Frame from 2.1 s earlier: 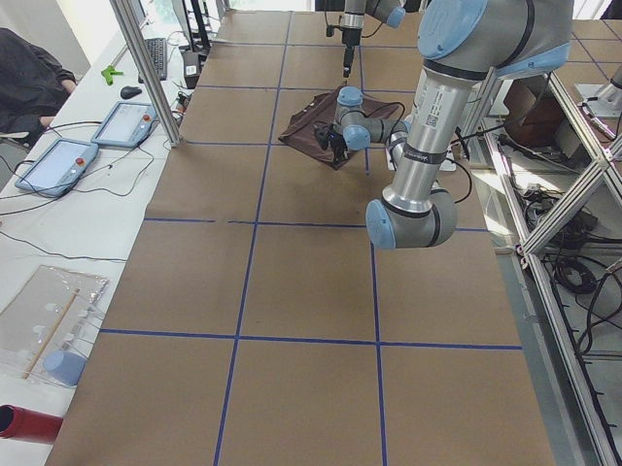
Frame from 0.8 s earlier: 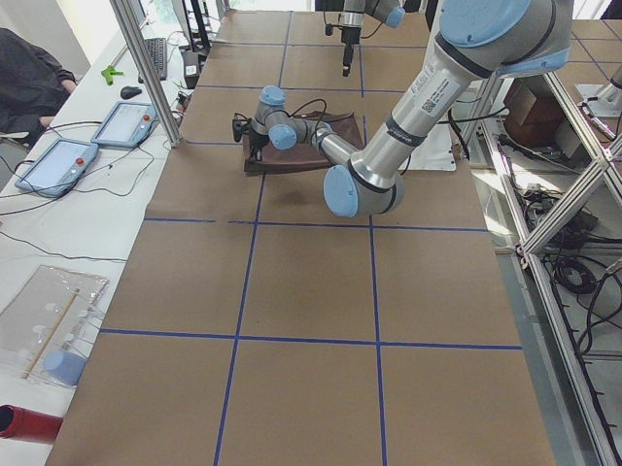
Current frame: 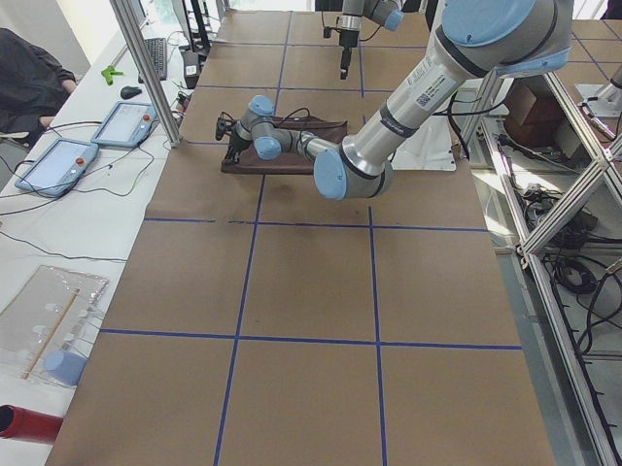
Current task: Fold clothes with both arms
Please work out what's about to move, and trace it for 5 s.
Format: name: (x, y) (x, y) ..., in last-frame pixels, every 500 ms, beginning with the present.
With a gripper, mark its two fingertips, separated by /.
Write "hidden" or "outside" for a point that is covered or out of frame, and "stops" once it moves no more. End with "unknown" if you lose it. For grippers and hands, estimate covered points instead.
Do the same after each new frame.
robot's left gripper: (227, 164)/(227, 160) (228, 161)/(229, 144) (245, 153)/(247, 134) (259, 142)/(261, 124) stops
robot's right gripper: (343, 81)/(345, 78) (335, 91)/(337, 86) (329, 108)/(329, 98) (332, 125)/(331, 112) (338, 131)/(336, 117) (337, 129)/(336, 114) (337, 128)/(335, 114) (335, 127)/(334, 113) (333, 124)/(332, 109) (334, 115)/(331, 100) (334, 111)/(330, 97)

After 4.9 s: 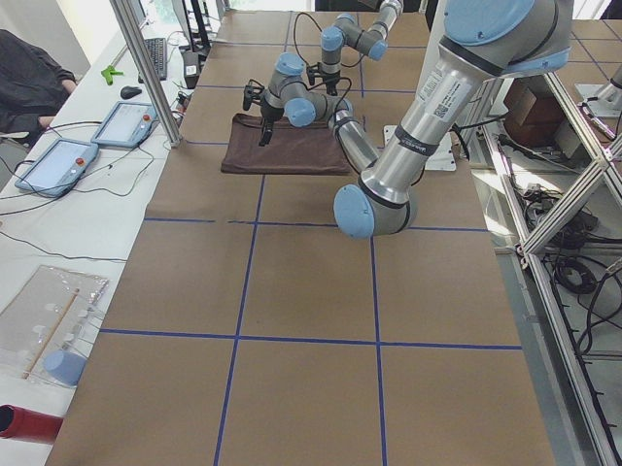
robot's right gripper: (334, 109)/(330, 95) (340, 120)/(335, 106) (341, 126)/(336, 112) (338, 125)/(334, 111) (337, 123)/(332, 109) (333, 117)/(329, 103) (330, 109)/(326, 95) (326, 120)/(322, 106) (330, 126)/(326, 112) (329, 125)/(326, 111) (324, 119)/(321, 104)

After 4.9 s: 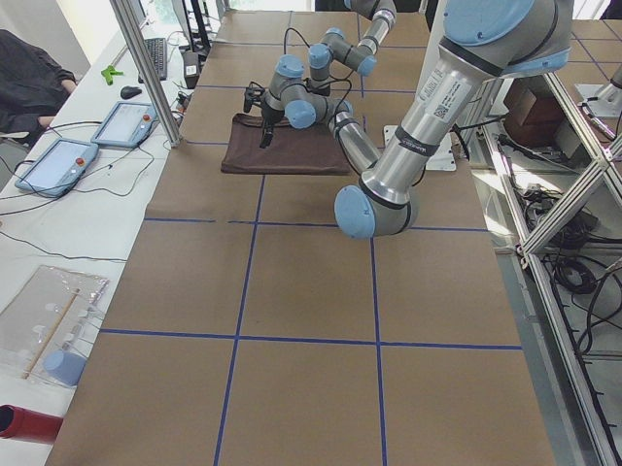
robot's left gripper: (262, 147)/(264, 129) (263, 147)/(265, 128) (282, 153)/(282, 134) (327, 166)/(321, 148) (344, 174)/(336, 157) (347, 178)/(340, 163) (347, 177)/(341, 165) (344, 170)/(344, 169) (345, 165)/(345, 165) stops
robot's right gripper: (326, 121)/(323, 107) (318, 109)/(316, 95) (313, 99)/(311, 87) (314, 96)/(313, 85) (314, 96)/(313, 86) (314, 96)/(313, 86) (314, 96)/(313, 86) (314, 96)/(313, 86) (317, 99)/(319, 88) (330, 114)/(338, 104) (336, 127)/(347, 117)

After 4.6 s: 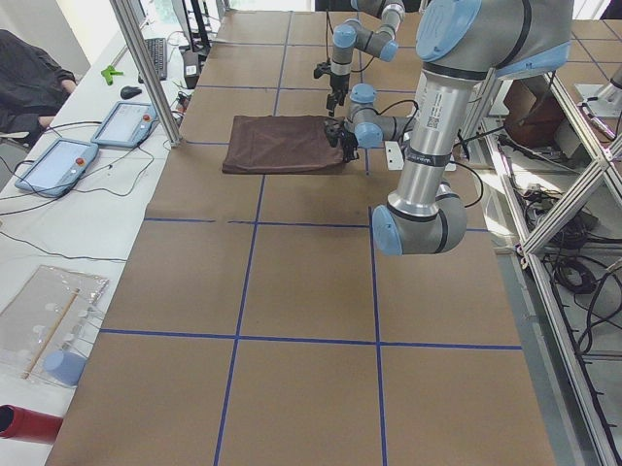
dark brown shirt: (286, 145) (286, 145) (286, 145) (286, 145) (286, 145) (291, 146) (298, 147) (302, 148) (299, 149) (295, 150) (290, 151)
robot's left gripper: (345, 162)/(345, 162) (345, 162)/(345, 161) (345, 161)/(345, 161) (345, 162)/(345, 161) (345, 162)/(345, 161) (345, 161)/(345, 160) (352, 155)/(352, 154) (369, 148)/(369, 147) (360, 141)/(360, 140) (330, 139)/(330, 139) (310, 148)/(310, 147)
robot's right gripper: (332, 117)/(341, 107) (337, 128)/(347, 118) (336, 130)/(346, 120) (336, 130)/(344, 122) (336, 128)/(340, 125) (337, 128)/(337, 127) (341, 126)/(342, 125) (355, 120)/(356, 119) (341, 115)/(341, 114) (310, 118)/(311, 118) (295, 115)/(296, 115)

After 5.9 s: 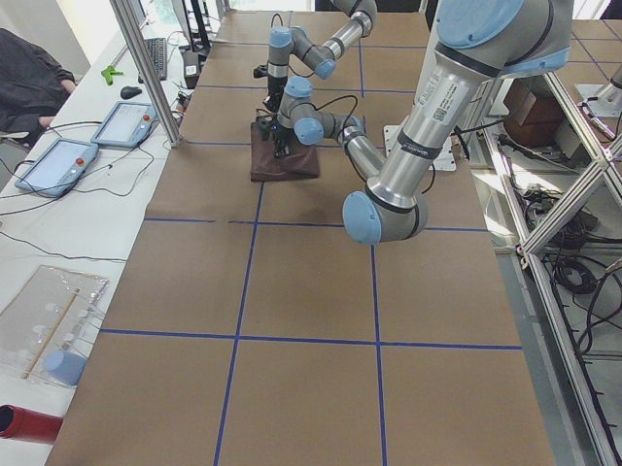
robot's left gripper: (271, 159)/(271, 158) (228, 171)/(224, 156) (234, 174)/(231, 154) (232, 186)/(235, 165) (201, 245)/(217, 223) (230, 322)/(251, 294) (247, 341)/(265, 311) (265, 331)/(278, 298) stops
robot's right gripper: (273, 121)/(274, 121) (239, 110)/(248, 106) (236, 102)/(250, 94) (248, 76)/(256, 66) (267, 25)/(269, 17) (295, 6)/outside (303, 9)/(302, 2) (308, 11)/(307, 4) (316, 12)/(316, 5) stops

